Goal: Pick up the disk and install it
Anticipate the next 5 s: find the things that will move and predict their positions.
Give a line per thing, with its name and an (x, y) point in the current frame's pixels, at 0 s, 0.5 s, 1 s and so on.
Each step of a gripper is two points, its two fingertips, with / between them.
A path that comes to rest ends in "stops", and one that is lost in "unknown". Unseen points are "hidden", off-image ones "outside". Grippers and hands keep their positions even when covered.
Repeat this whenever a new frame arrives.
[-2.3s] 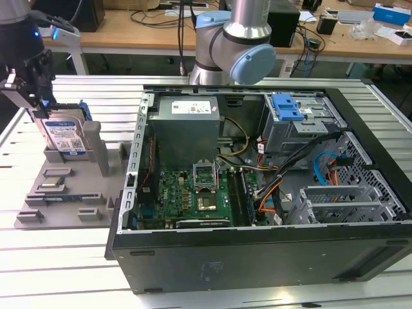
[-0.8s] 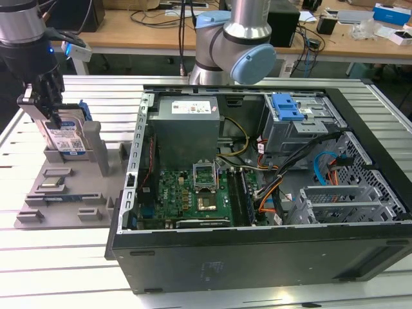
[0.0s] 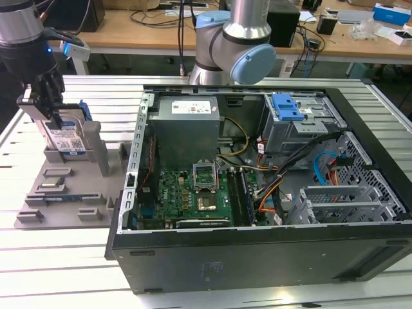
hard disk in blue caddy: (67, 132) (67, 131) (68, 131) (68, 131) (67, 129) (65, 126) (61, 120) (58, 114) (54, 109) (51, 102) (49, 94)
gripper: (56, 118)/(50, 130) (55, 120)/(51, 129) (55, 120)/(51, 129) (55, 120)/(51, 129) (55, 119)/(51, 128) (53, 116)/(49, 124) (50, 109)/(45, 117) (47, 101)/(42, 110) (43, 94)/(38, 102) (41, 86)/(35, 95) (38, 79)/(33, 87)

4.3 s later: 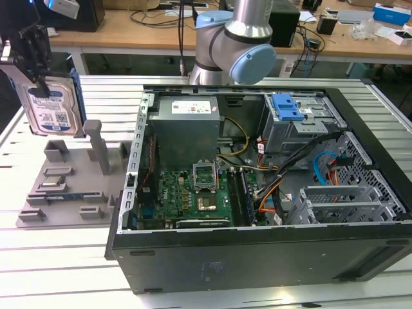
hard disk in blue caddy: (52, 105) (50, 97) (47, 90) (45, 82) (42, 75) (39, 67) (36, 59) (33, 51) (29, 42) (26, 34) (23, 27)
gripper: (41, 90)/(36, 98) (39, 82)/(34, 90) (36, 73)/(31, 81) (33, 65)/(27, 73) (31, 58)/(24, 66) (26, 48)/(20, 55) (22, 39)/(15, 46) (18, 30)/(11, 37) (15, 22)/(7, 29) (10, 11)/(2, 17) (6, 3)/outside

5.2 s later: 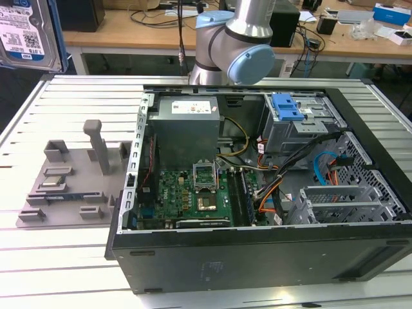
hard disk in blue caddy: (21, 24) (18, 17) (15, 10) (13, 5) (13, 1) (31, 2) (50, 2) (70, 3) (91, 3) (113, 4) (135, 4)

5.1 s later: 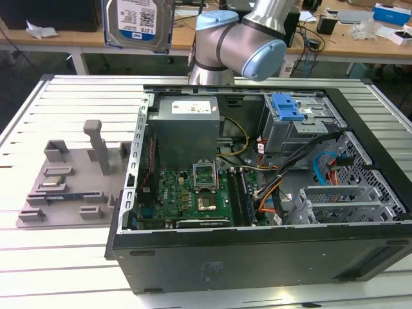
hard disk in blue caddy: (139, 5) (151, 8) (162, 11) (169, 14) (175, 17) (180, 20) (185, 23) (185, 26) (185, 28) (186, 30) (186, 31)
gripper: outside outside outside outside outside outside/(177, 1) outside/(177, 3) (177, 1)/(177, 7) (177, 2)/(177, 8) (177, 4)/(177, 10) (177, 6)/(177, 12)

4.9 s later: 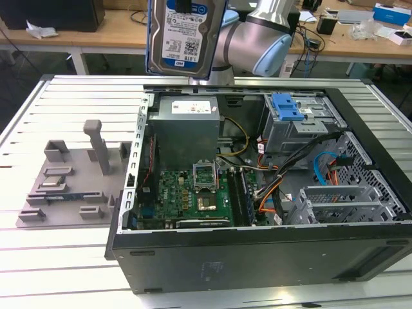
hard disk in blue caddy: (186, 31) (186, 34) (187, 36) (187, 38) (187, 40) (187, 42) (187, 44) (188, 47) (188, 50) (188, 53) (188, 58)
gripper: (177, 5)/(177, 12) (177, 7)/(177, 14) (177, 10)/(177, 17) (177, 12)/(177, 19) (177, 14)/(177, 21) (177, 16)/(177, 23) (177, 18)/(177, 26) (177, 21)/(177, 29) (177, 23)/(177, 31) (177, 27)/(177, 36) (177, 31)/(177, 40)

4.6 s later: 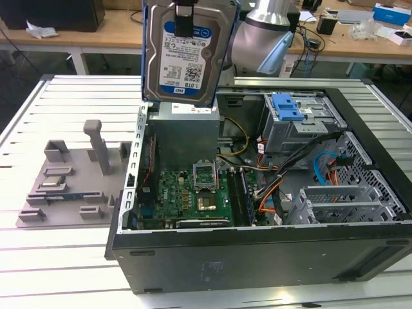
hard disk in blue caddy: (188, 53) (188, 59) (189, 64) (189, 70) (189, 75) (190, 81) (190, 87) (191, 91) (191, 97) (196, 103) (208, 109)
gripper: (177, 28)/(177, 37) (177, 31)/(177, 40) (177, 35)/(177, 44) (177, 39)/(177, 49) (177, 51)/(177, 63) (177, 57)/(177, 69) (177, 62)/(177, 76) (177, 66)/(177, 80) (177, 72)/(177, 87) (177, 82)/(177, 98) (193, 84)/(194, 101)

